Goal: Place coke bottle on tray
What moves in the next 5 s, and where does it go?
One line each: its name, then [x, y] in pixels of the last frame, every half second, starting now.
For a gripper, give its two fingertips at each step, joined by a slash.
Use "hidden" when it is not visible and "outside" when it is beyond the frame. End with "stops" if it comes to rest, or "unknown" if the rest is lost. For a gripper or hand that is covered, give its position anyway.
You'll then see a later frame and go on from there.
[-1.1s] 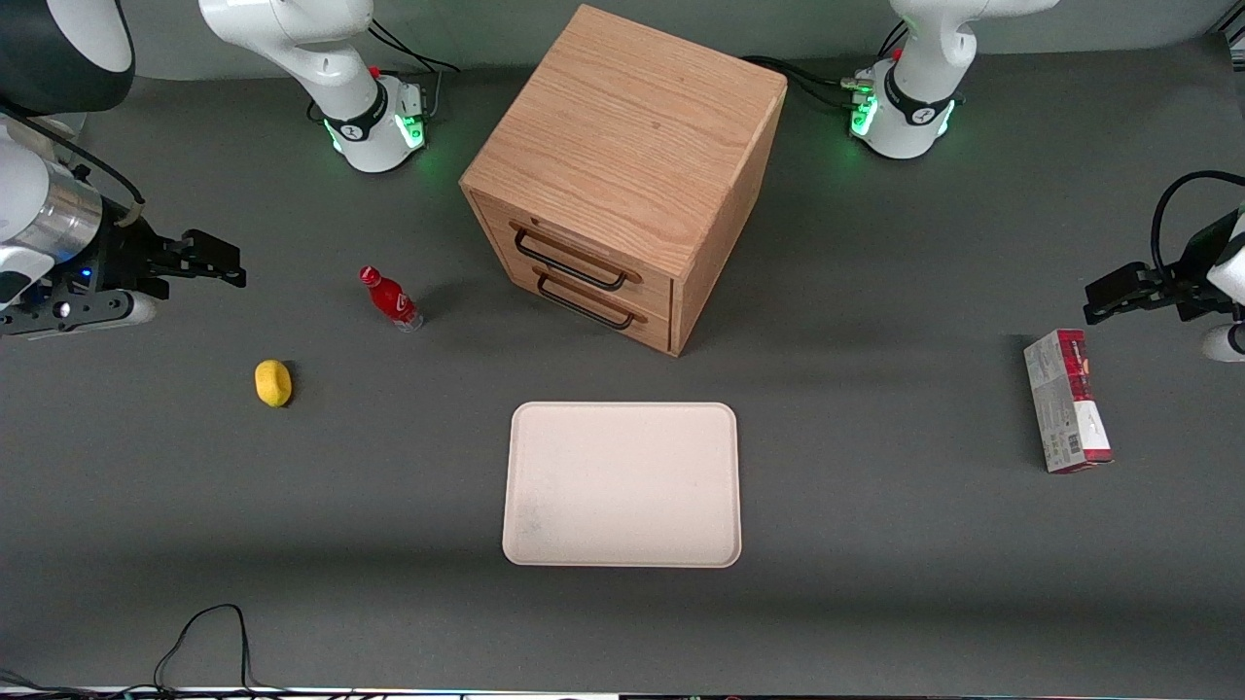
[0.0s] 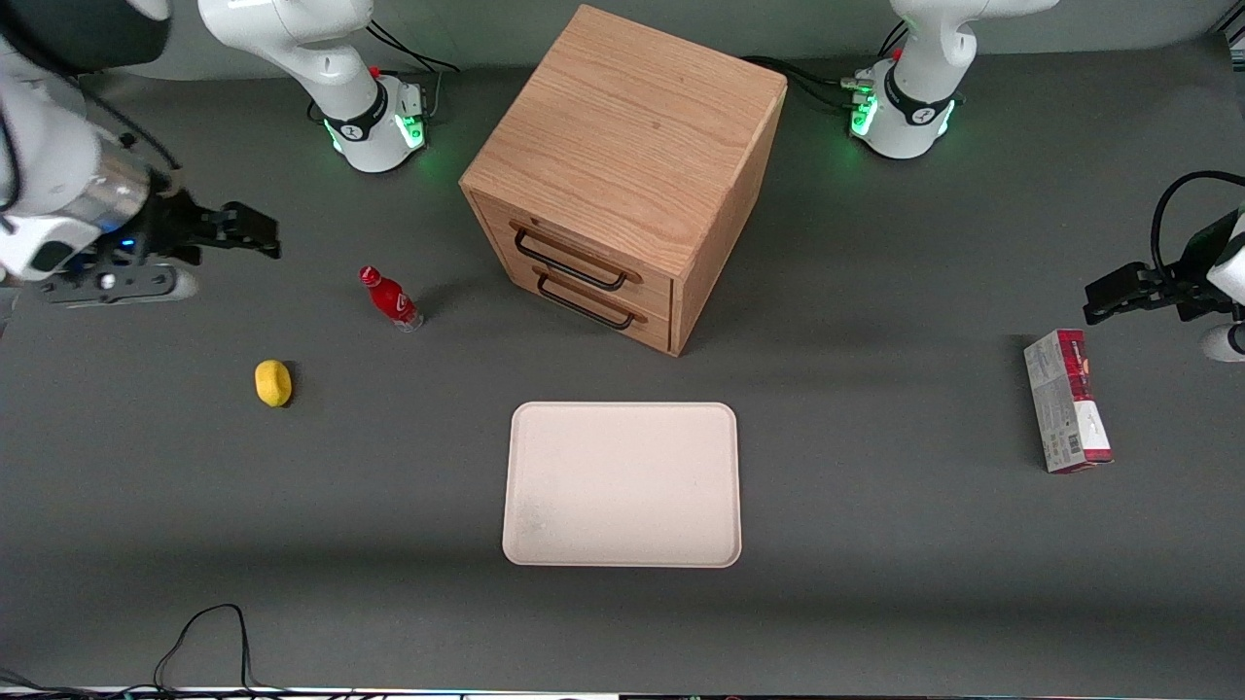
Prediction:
red coke bottle: [391, 297] [391, 297] [391, 297] [391, 297] [391, 297] [391, 297] [391, 297] [384, 297] [343, 292] [312, 307] [389, 404]
gripper: [202, 258]/[275, 252] [267, 215]/[341, 211] [278, 245]/[342, 240] [320, 281]/[377, 277] [339, 282]/[393, 277] [342, 283]/[393, 278] [364, 283]/[382, 281] [362, 283]/[380, 281] [297, 263]/[319, 262] [253, 275]/[278, 274] [363, 398]/[386, 401]

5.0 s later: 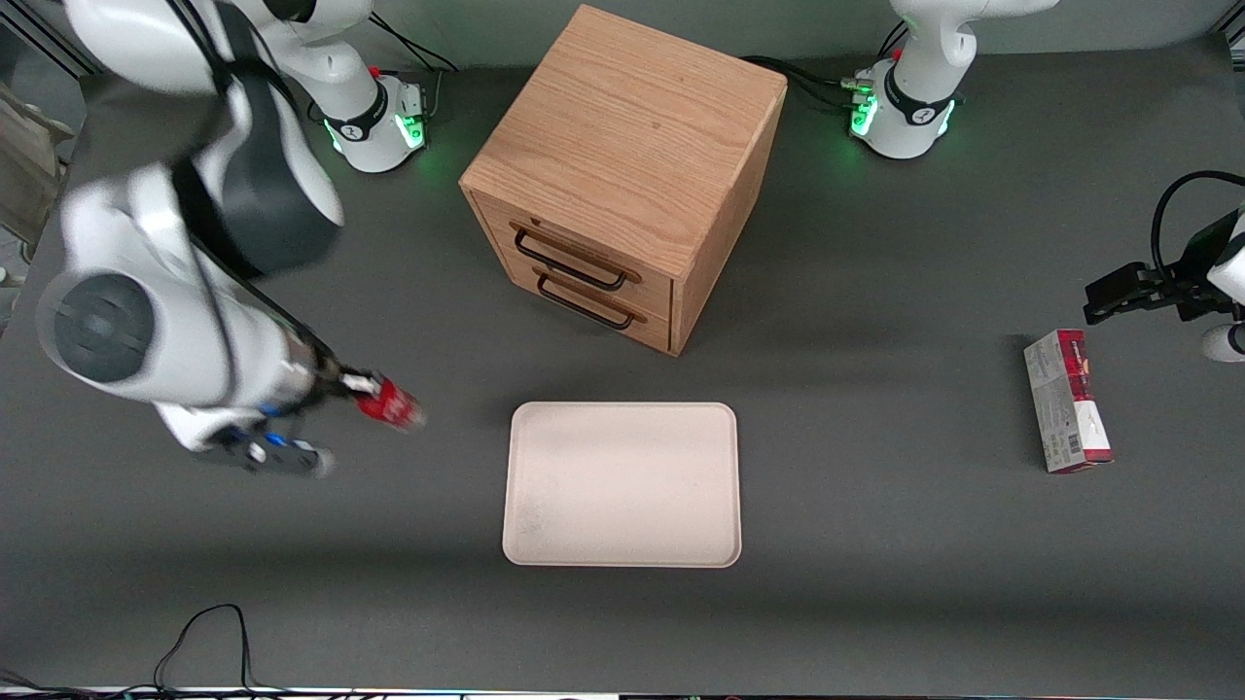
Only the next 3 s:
red coke bottle: [385, 401] [432, 440] [478, 480] [523, 519] [530, 511] stops
gripper: [346, 383]/[369, 386] [470, 502]/[488, 510] [500, 505]/[518, 512] [501, 494]/[519, 501] [496, 488]/[527, 500] [481, 483]/[536, 504] [441, 453]/[502, 470]

